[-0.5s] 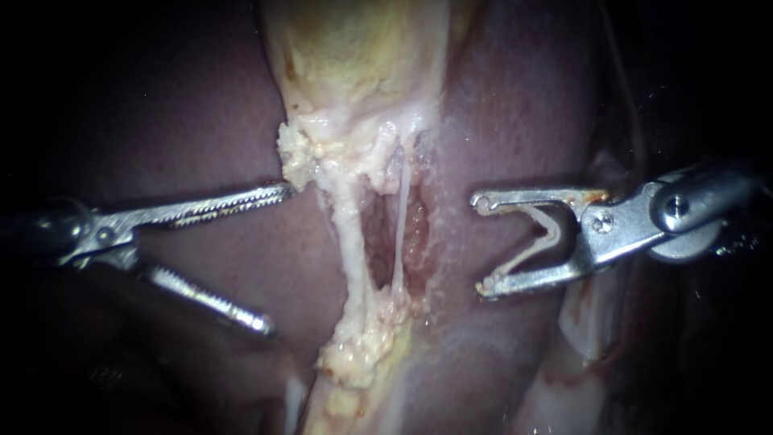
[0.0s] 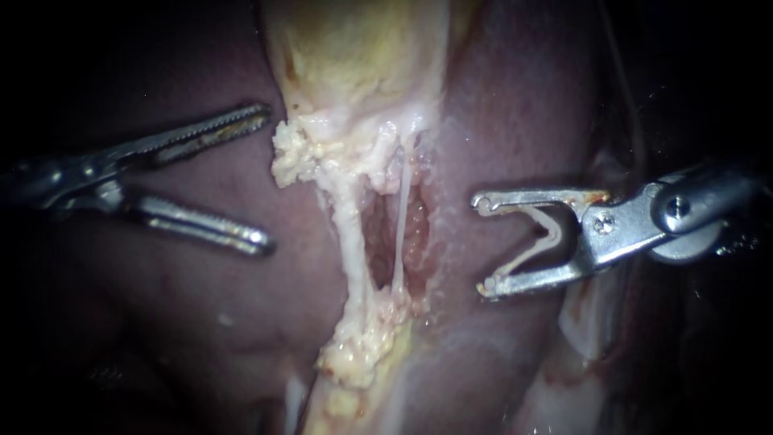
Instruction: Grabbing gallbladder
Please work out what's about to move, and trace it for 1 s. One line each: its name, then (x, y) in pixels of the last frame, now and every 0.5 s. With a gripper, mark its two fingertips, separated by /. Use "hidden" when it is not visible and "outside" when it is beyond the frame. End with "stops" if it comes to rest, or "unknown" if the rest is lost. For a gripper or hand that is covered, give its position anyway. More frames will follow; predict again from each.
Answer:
left gripper: (268, 114)/(269, 244) (318, 120)/(324, 156) (292, 94)/(298, 112)

